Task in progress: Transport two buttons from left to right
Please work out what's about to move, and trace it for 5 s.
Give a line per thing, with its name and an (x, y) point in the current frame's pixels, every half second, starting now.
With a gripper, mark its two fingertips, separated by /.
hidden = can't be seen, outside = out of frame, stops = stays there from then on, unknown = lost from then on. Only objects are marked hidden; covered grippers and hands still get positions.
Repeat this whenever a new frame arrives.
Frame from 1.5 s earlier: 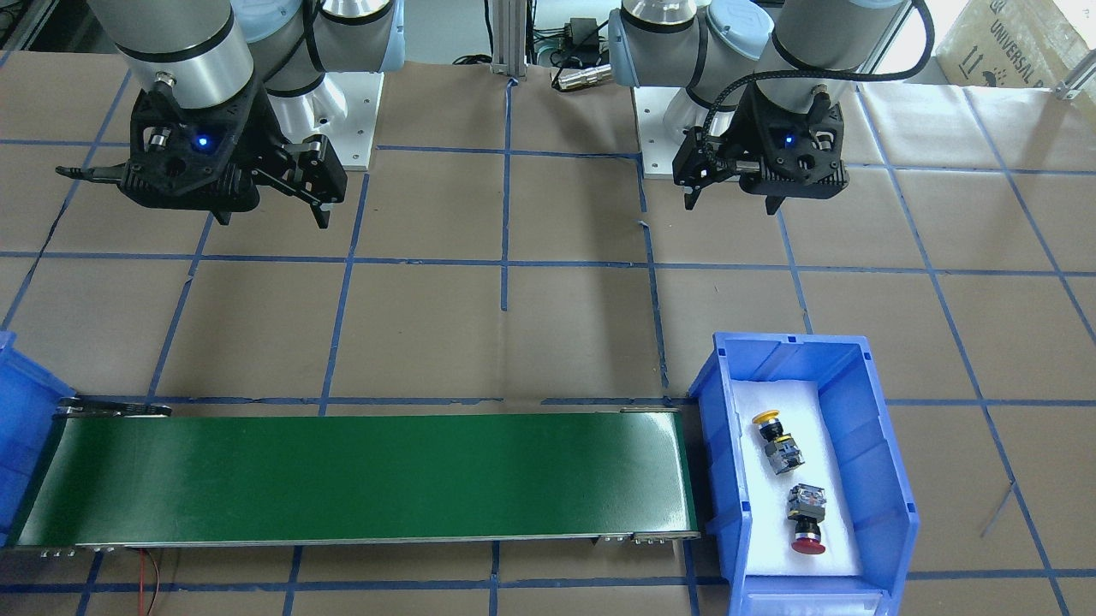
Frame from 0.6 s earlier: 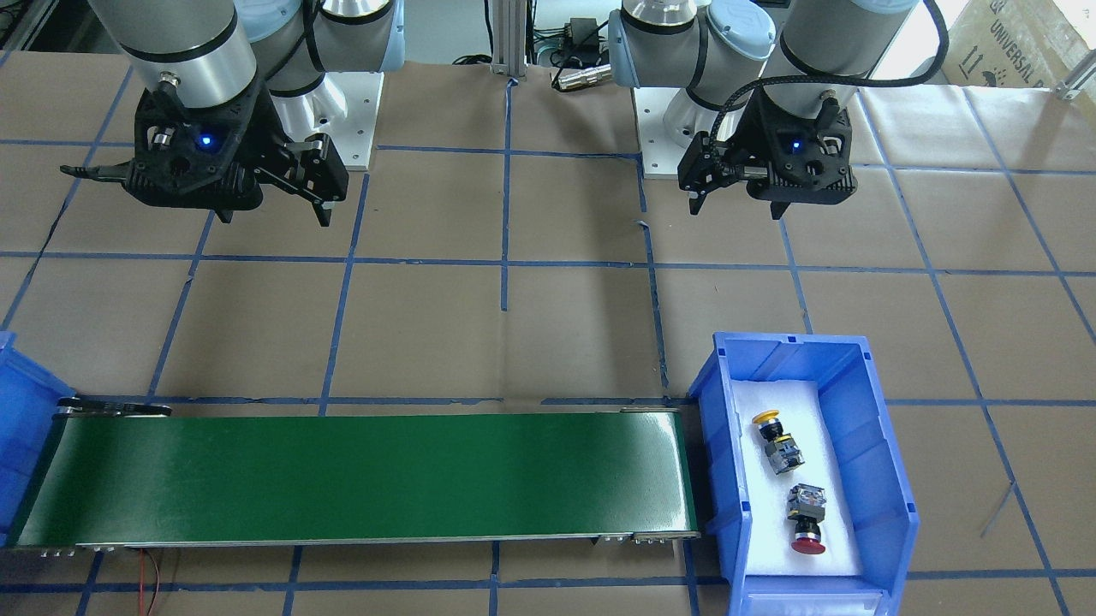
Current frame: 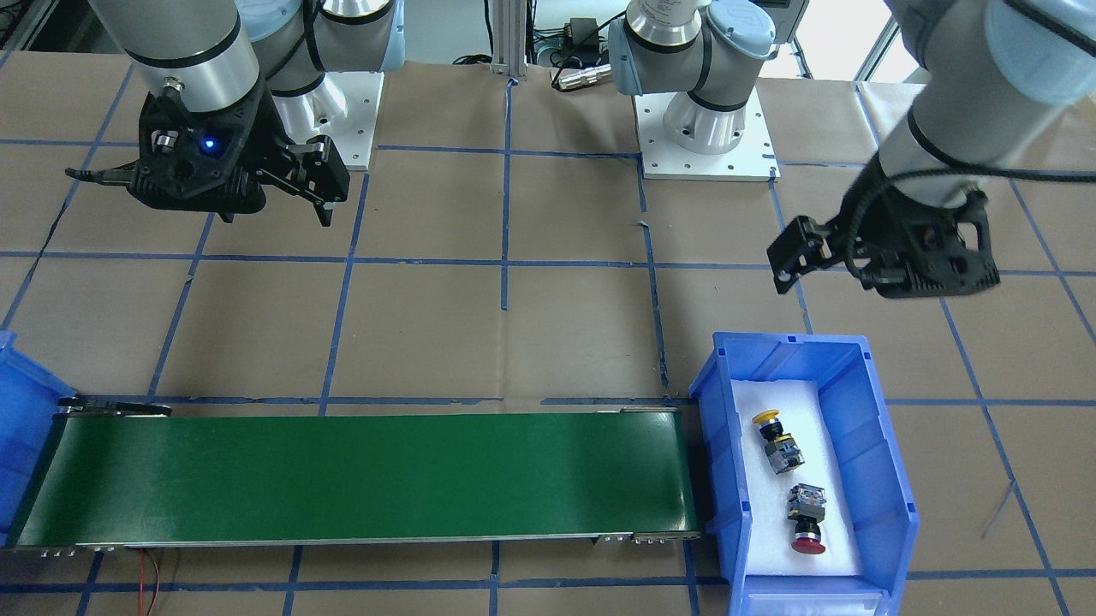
yellow-capped push button: (778, 441) (778, 441) (778, 441) (778, 441) (784, 417) (791, 394) hidden hidden hidden (613, 462) (607, 463)
robot's left gripper: (866, 319)/(789, 323) (862, 445)/(789, 452) (817, 455)/(753, 461) (802, 452)/(750, 456) (797, 449)/(774, 451) (783, 412)/(757, 412) (662, 444)/(635, 442) (644, 480)/(620, 478) (666, 476)/(600, 469) (727, 382)/(646, 375) (854, 396)/(774, 388)

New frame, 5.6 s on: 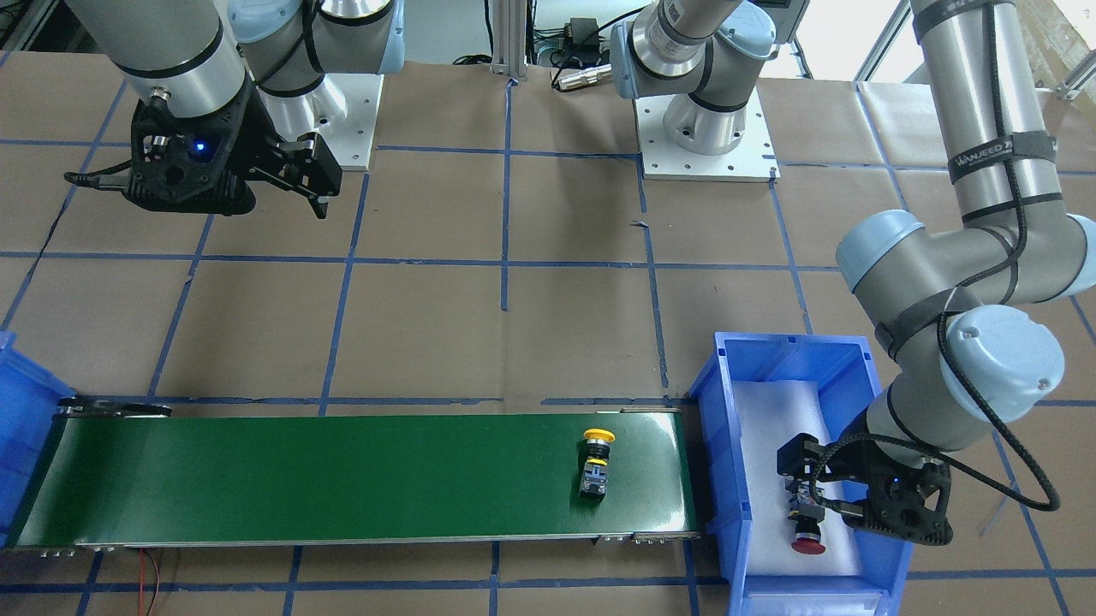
yellow-capped push button: (594, 464) (585, 464) (575, 464) (565, 464) (554, 464) (544, 464) (534, 464) (524, 464) (513, 464) (503, 464) (492, 465)
red-capped push button: (807, 518) (807, 518) (807, 515) (807, 511) (807, 507) (763, 486) (714, 461) (677, 452) (660, 465) (643, 476) (632, 476)
robot's left gripper: (862, 504)/(788, 486) (843, 534)/(774, 507) (833, 535)/(771, 510) (813, 529)/(784, 518) (819, 505)/(789, 493) (816, 416)/(782, 407) (717, 435)/(684, 431) (669, 476)/(639, 470) (680, 481)/(620, 467) (719, 373)/(639, 356) (736, 264)/(657, 254)
robot's right gripper: (321, 213)/(236, 209) (321, 213)/(235, 210) (321, 213)/(236, 210) (313, 221)/(227, 217) (297, 271)/(213, 266) (293, 304)/(210, 302) (273, 311)/(191, 309) (275, 314)/(195, 313) (276, 318)/(197, 318) (277, 326)/(199, 325) (288, 328)/(211, 328)

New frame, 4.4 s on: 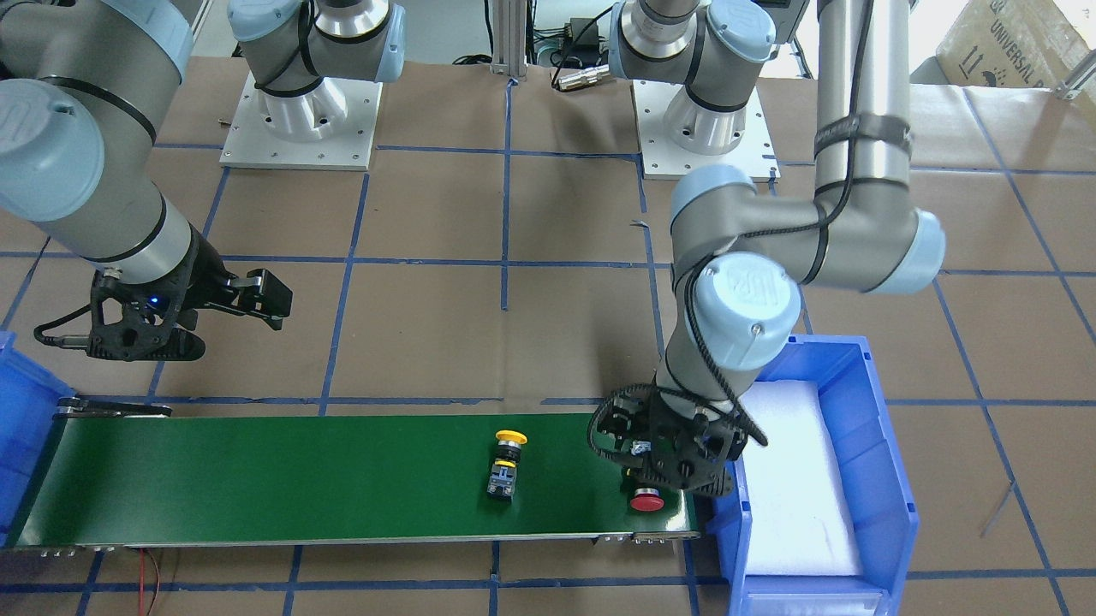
yellow-capped push button: (505, 464) (494, 465) (483, 466) (472, 467) (462, 467) (452, 467) (441, 467) (431, 467) (420, 467) (410, 468) (399, 468)
red-capped push button: (646, 476) (634, 476) (622, 477) (611, 477) (603, 477) (593, 477) (583, 477) (573, 477) (563, 477) (552, 479) (541, 479)
robot's left gripper: (711, 403)/(633, 386) (731, 276)/(652, 263) (752, 246)/(673, 240) (757, 248)/(677, 243) (759, 248)/(679, 241) (765, 247)/(685, 241) (770, 243)/(690, 238) stops
robot's right gripper: (277, 325)/(199, 324) (283, 328)/(205, 328) (300, 341)/(225, 342) (311, 367)/(239, 368) (311, 382)/(240, 384) (308, 393)/(237, 395) (308, 399)/(236, 401) (318, 402)/(248, 406) (321, 410)/(251, 414) stops

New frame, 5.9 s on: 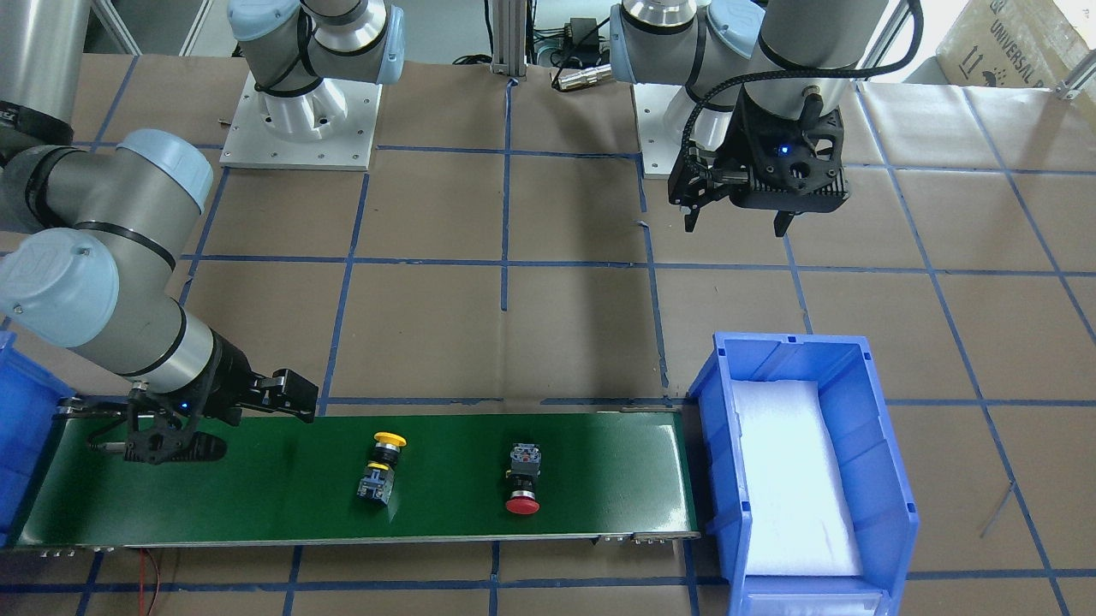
yellow-capped push button: (380, 467) (370, 468) (360, 468) (350, 469) (341, 469) (332, 469) (322, 469) (313, 469) (304, 469) (289, 469) (254, 469)
red-capped push button: (522, 479) (513, 479) (504, 479) (494, 479) (485, 479) (475, 479) (465, 480) (455, 481) (446, 481) (437, 481) (427, 481)
robot's right gripper: (309, 415)/(242, 417) (308, 416)/(240, 418) (308, 416)/(240, 417) (303, 420)/(235, 421) (298, 424)/(228, 425) (298, 460)/(229, 460) (316, 474)/(247, 471) (314, 475)/(244, 472) (311, 476)/(240, 473) (317, 476)/(248, 473) (306, 479)/(253, 476)

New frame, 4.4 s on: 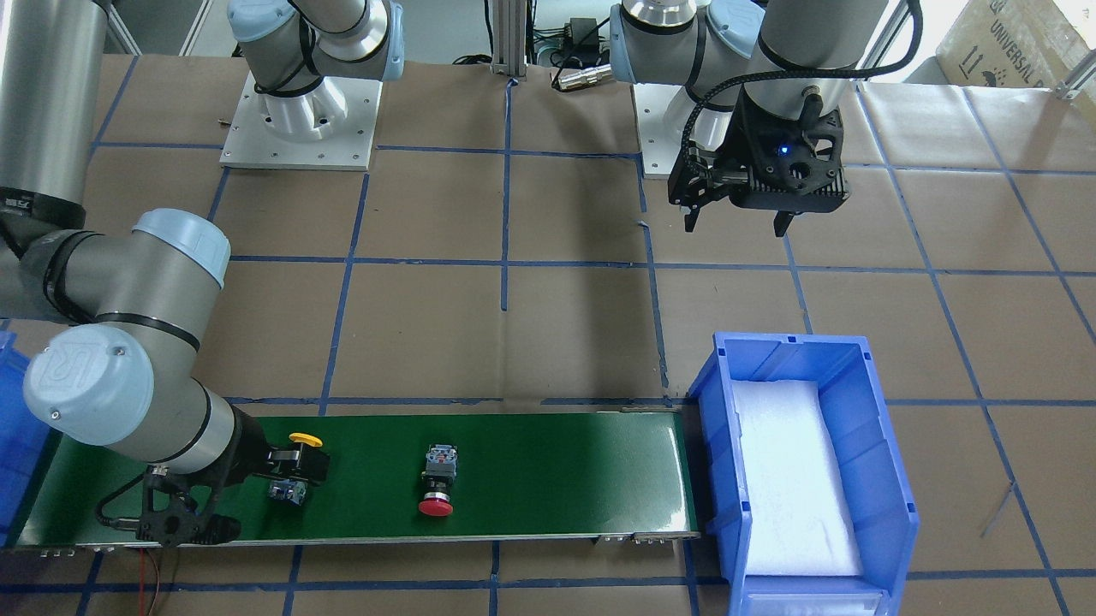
yellow-capped push button: (296, 469) (261, 469) (225, 469) (189, 469) (48, 466) hidden hidden hidden hidden hidden hidden
red-capped push button: (438, 481) (429, 481) (419, 481) (410, 481) (400, 481) (392, 481) (382, 481) (369, 481) (359, 482) (350, 482) (339, 483)
robot's right gripper: (316, 476)/(246, 473) (313, 478)/(250, 474) (278, 485)/(252, 483) (209, 482)/(180, 481) (31, 480)/outside outside outside outside outside (27, 481)/outside (222, 466)/(134, 484)

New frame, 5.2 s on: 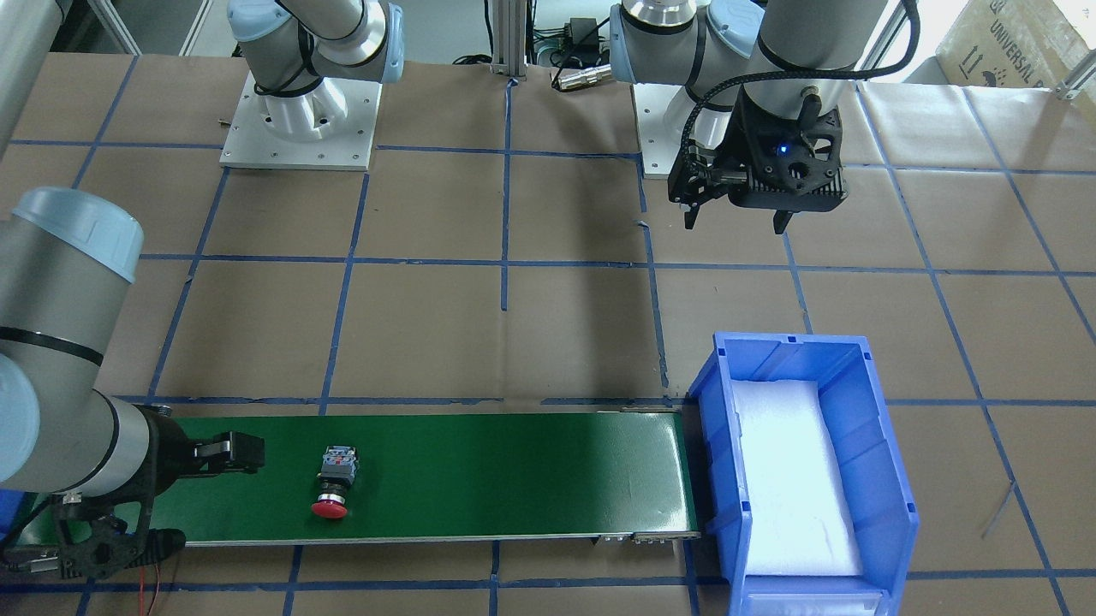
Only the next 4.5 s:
red-capped push button: (334, 483) (323, 483) (312, 483) (301, 483) (292, 480) (283, 477) (252, 482) hidden hidden hidden
robot's right gripper: (250, 463)/(166, 477) (293, 466)/(213, 472) (309, 463)/(234, 461) (311, 465)/(237, 461) (316, 466)/(243, 462) (306, 455)/(264, 453) (280, 456)/(247, 454) (180, 469)/(143, 467) (29, 473)/outside outside

